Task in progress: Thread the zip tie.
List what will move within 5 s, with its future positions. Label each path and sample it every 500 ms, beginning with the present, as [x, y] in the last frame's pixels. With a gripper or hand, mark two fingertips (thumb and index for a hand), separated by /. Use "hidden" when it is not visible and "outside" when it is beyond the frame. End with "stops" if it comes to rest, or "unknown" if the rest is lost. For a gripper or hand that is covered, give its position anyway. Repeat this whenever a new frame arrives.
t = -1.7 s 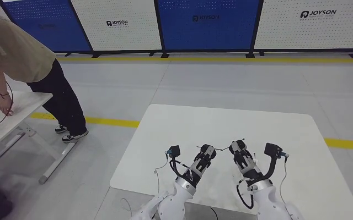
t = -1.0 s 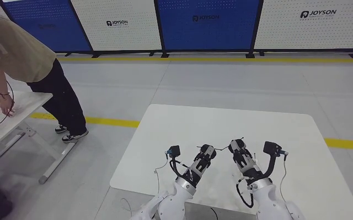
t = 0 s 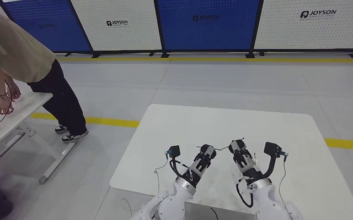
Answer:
hand on the right: [13, 99]/[18, 98] outside outside outside outside outside outside outside [7, 98]/[3, 101] outside outside

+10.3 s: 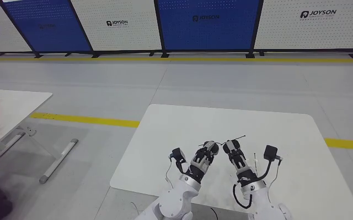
robot's left gripper: [213, 140]/[213, 139] [215, 140]/[215, 140] [214, 141]/[214, 141] [215, 141]/[215, 141] [216, 142]/[216, 142] [217, 143]/[217, 143] [217, 143]/[217, 143] [215, 142]/[215, 142] [216, 142]/[216, 142] [215, 146]/[213, 138] [214, 153]/[220, 143]

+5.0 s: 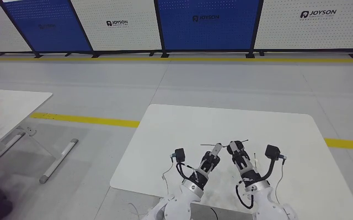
black zip tie: [236, 144] [234, 144] [232, 145] [233, 145] [232, 146] [232, 146] [232, 147] [231, 148] stops
robot's left gripper: [214, 153]/[220, 143] [217, 147]/[220, 143] stops
robot's right gripper: [230, 142]/[230, 142] [229, 142]/[229, 143] [228, 143]/[228, 143] [228, 143]/[229, 143] [227, 143]/[227, 143] [227, 144]/[227, 144] [227, 144]/[227, 144] [227, 146]/[227, 146] [229, 142]/[234, 149] [231, 145]/[231, 145] [228, 145]/[228, 145]

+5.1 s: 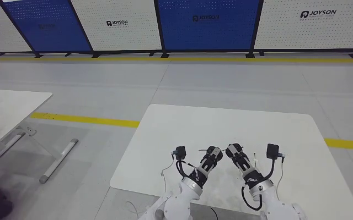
robot's right gripper: [228, 145]/[228, 145] [229, 144]/[229, 144] [229, 145]/[229, 145] [228, 145]/[228, 145] [227, 143]/[232, 149] [229, 144]/[234, 151] [232, 146]/[232, 146] stops

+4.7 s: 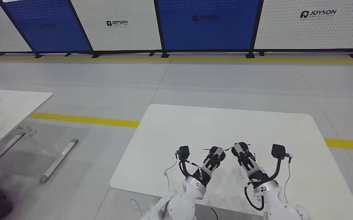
black zip tie: [236, 147] [234, 147] [234, 148] [230, 143] [230, 141] [230, 141] [231, 141] [232, 142] [233, 143] stops
robot's left gripper: [222, 146]/[222, 146] [221, 146]/[221, 146] [221, 146]/[221, 146] [216, 141]/[216, 140] [217, 142]/[217, 141] [218, 141]/[218, 141] [218, 142]/[218, 141] stops
robot's right gripper: [234, 144]/[234, 144] [233, 144]/[233, 144] [232, 144]/[235, 146] [236, 145]/[243, 155] [230, 148]/[249, 152] [230, 150]/[250, 152] [226, 155]/[249, 151] [222, 152]/[240, 147] [221, 150]/[233, 146] stops

